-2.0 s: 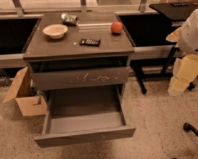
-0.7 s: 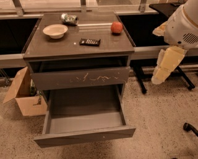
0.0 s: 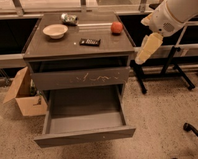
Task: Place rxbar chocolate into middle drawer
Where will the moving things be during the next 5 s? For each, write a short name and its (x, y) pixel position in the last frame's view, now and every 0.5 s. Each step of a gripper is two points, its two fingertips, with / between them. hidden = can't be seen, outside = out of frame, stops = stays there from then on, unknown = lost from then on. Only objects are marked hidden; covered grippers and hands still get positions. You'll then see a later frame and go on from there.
black rxbar chocolate bar: (90, 42) (90, 42) (90, 42) (90, 42) (90, 42) (90, 42) (90, 42) (90, 42) (90, 42) (89, 43) (88, 36)
robot gripper with yellow fingers: (139, 62)/(141, 22) (123, 50)/(133, 16) (116, 46)/(127, 15) (107, 45)/(118, 16) (98, 43)/(110, 17) (92, 43)/(103, 20) (86, 45)/(97, 25) (84, 47)/(94, 30) (84, 50)/(93, 36) (85, 48)/(88, 40) (86, 39)/(88, 33)

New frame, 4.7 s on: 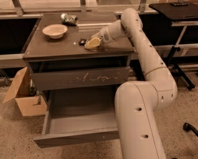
black rxbar chocolate bar: (89, 43) (88, 32) (87, 22) (91, 3) (89, 6) (87, 21) (86, 35) (85, 47) (87, 72) (86, 74) (85, 84)
robot gripper with yellow fingers: (86, 47)/(87, 41) (86, 35)/(88, 30) (87, 24)/(90, 18) (91, 4)/(93, 0) (88, 8)/(92, 2) (86, 23)/(90, 15) (85, 37)/(88, 29) (84, 49)/(87, 41) (86, 74)/(87, 67) (85, 76)/(86, 69) (85, 87)/(84, 80)

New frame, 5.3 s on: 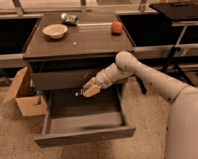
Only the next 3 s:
black rxbar chocolate bar: (84, 93) (84, 98) (84, 102) (85, 106) (86, 110) (88, 114) (89, 117)
robot gripper with yellow fingers: (84, 95)/(84, 88) (84, 101)/(84, 93) (85, 104)/(84, 97) (86, 109)/(85, 102) (87, 113)/(87, 105) (90, 117)/(90, 106) (96, 121)/(96, 100)

